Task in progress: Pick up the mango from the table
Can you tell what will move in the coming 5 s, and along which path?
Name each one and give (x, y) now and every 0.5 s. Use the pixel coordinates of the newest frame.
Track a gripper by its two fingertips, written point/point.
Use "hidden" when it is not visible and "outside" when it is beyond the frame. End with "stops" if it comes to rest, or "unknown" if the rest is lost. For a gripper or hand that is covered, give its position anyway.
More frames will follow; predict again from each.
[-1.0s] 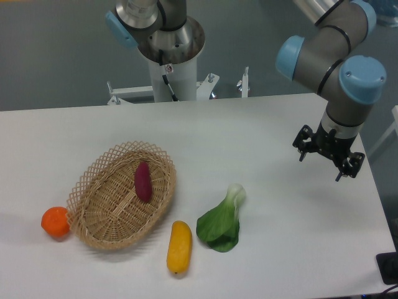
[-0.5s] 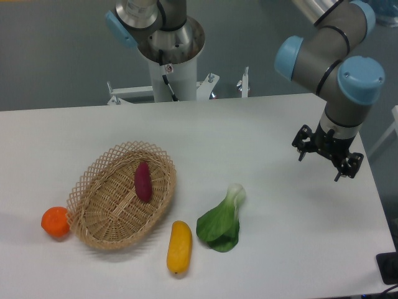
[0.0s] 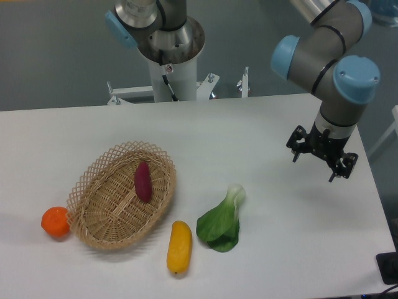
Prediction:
yellow mango: (179, 247) (179, 247) (179, 247) (179, 247) (179, 247) (179, 247) (179, 247) (179, 247) (179, 247) (180, 246) (190, 243)
gripper: (331, 178)/(298, 160) (301, 191)/(266, 175) (263, 211)/(229, 195) (232, 232)/(198, 218) (213, 257)/(178, 246) (202, 259)/(167, 249) (197, 263)/(163, 254) (196, 263)/(163, 254) (190, 262)/(166, 256) (184, 261)/(172, 258) (192, 257)/(180, 253)

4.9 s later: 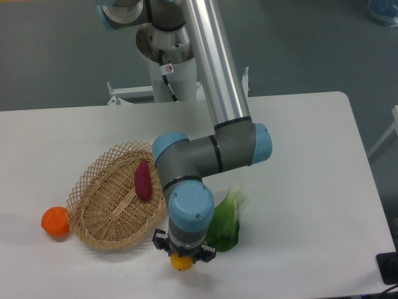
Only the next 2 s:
yellow mango: (183, 245) (211, 235) (241, 217) (262, 203) (273, 196)
gripper: (188, 259)/(176, 256) (216, 249)/(202, 245) (249, 229)/(235, 225) (268, 215)/(255, 209) (282, 208)/(269, 201)

